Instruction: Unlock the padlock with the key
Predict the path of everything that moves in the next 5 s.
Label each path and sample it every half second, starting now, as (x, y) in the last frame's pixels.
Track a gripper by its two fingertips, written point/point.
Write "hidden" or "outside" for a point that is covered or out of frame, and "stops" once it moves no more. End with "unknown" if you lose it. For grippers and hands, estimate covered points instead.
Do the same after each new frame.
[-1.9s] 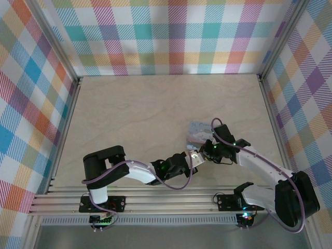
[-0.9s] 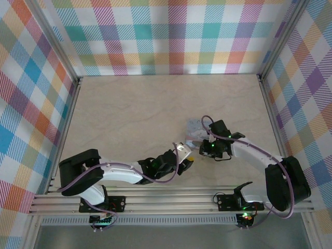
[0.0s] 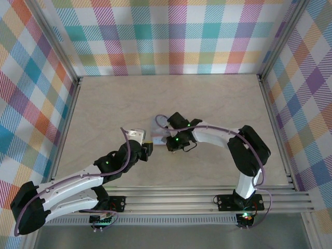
light blue cartoon tin box: (165, 131) (168, 131) (171, 131) stops
robot's left gripper: (142, 140)/(150, 142) (143, 143)/(151, 145) (148, 144)/(155, 145) (153, 145)/(160, 146) (152, 144)/(158, 145) (150, 145)/(156, 146) (149, 145)/(155, 146) (148, 146)/(154, 146) (148, 146)/(154, 147) (153, 147)/(159, 148) (156, 153)/(161, 154)
robot's right gripper: (170, 148)/(171, 147) (177, 156)/(179, 156) (177, 147)/(179, 147) (176, 143)/(179, 144) (177, 142)/(178, 143) (175, 142)/(178, 144) (174, 144)/(177, 145) (180, 153)/(181, 153) (182, 152)/(186, 153) (179, 148)/(185, 149) (173, 141)/(178, 142)

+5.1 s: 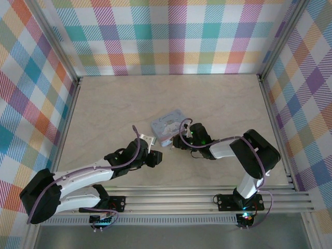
light blue cartoon tin box: (170, 128) (170, 129) (168, 133) (168, 135) (171, 135) (171, 134) (169, 136) (169, 136) (170, 135) stops
small blue padlock: (174, 144) hidden hidden hidden hidden hidden hidden hidden hidden (182, 145) (182, 145)
small metal keys: (172, 148) (172, 147) (176, 149) (179, 149) (183, 147) (184, 145) (183, 149) stops
robot's left gripper: (156, 153)/(161, 154) (155, 156)/(160, 157) (154, 156)/(159, 157) (153, 155)/(158, 157) (151, 154)/(156, 155) (151, 150)/(157, 151) (162, 144)/(167, 145) (164, 139)/(169, 139) stops
robot's right gripper: (173, 141)/(178, 142) (174, 143)/(178, 143) (177, 144)/(179, 144) (180, 144)/(181, 145) (183, 142)/(184, 142) (183, 140)/(184, 140) (183, 142)/(184, 142) (182, 145)/(183, 145) (181, 145)/(184, 145) (181, 145)/(185, 145) (186, 146)/(191, 147)

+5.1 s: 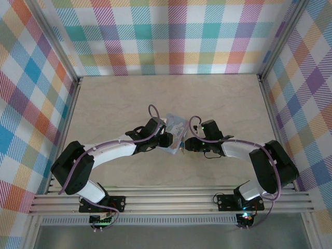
small blue padlock: (182, 145) (182, 145) (182, 145) (182, 145) (182, 145) (184, 145) (185, 142) (200, 134) (213, 131) (219, 134) (219, 134)
small metal keys: (182, 150) (182, 150) (182, 151) (181, 151) (181, 151) (181, 152) (183, 148) (198, 138) (210, 134) (215, 136) (215, 136)
robot's left gripper: (165, 137)/(170, 138) (165, 137)/(170, 138) (164, 137)/(169, 137) (164, 137)/(169, 137) (164, 136)/(169, 137) (161, 137)/(167, 138) (158, 136)/(165, 137) (146, 136)/(155, 137) (124, 138)/(140, 141) (115, 143)/(134, 145) (105, 133)/(126, 133)
robot's right gripper: (185, 145)/(190, 146) (182, 145)/(187, 145) (182, 143)/(183, 143) (183, 144)/(184, 144) (185, 144)/(185, 144) (186, 144)/(187, 144) (188, 141)/(188, 141) (200, 132)/(200, 132) (220, 133)/(221, 133) (217, 128)/(225, 131) (225, 121)/(243, 124)

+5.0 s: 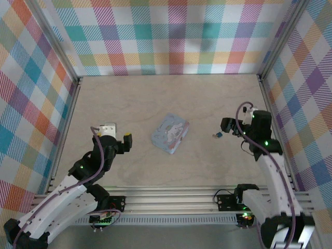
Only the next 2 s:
robot's left gripper: (105, 133)/(126, 134) (109, 128)/(129, 131) (112, 127)/(129, 129) (108, 124)/(125, 124) (107, 123)/(125, 122)
robot's right gripper: (225, 121)/(243, 124) (229, 132)/(248, 136) (227, 126)/(245, 128) (223, 121)/(240, 122) (222, 117)/(239, 118)

